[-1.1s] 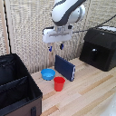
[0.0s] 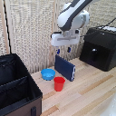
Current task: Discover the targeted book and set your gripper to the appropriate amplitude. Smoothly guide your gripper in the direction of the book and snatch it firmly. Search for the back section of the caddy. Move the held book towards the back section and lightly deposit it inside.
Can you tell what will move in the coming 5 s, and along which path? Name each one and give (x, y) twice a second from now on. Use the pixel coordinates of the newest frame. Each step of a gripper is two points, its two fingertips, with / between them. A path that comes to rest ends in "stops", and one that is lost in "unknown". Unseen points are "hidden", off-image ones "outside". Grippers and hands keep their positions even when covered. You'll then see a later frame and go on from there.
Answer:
navy blue book: (65, 68) (65, 68) (65, 68) (65, 68) (64, 69) (68, 62) (74, 48) (77, 36) (76, 27) (72, 25) (65, 27)
gripper: (68, 51)/(59, 52) (70, 55)/(61, 57) (70, 60)/(61, 62) (66, 64)/(59, 65) (63, 65)/(61, 65) (67, 59)/(65, 59) (75, 46)/(72, 46) (78, 33)/(75, 33) (78, 21)/(75, 21) (77, 21)/(74, 20) (69, 23)/(67, 23)

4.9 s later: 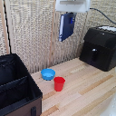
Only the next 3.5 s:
navy blue book: (67, 26) (57, 29) (45, 30) (33, 32) (21, 37) (10, 46) (1, 53) (1, 70)
gripper: (71, 22)/(68, 22) (62, 25)/(59, 24) (50, 24)/(48, 24) (39, 26)/(36, 25) (26, 30)/(24, 29) (13, 40)/(10, 39) (1, 49)/outside outside

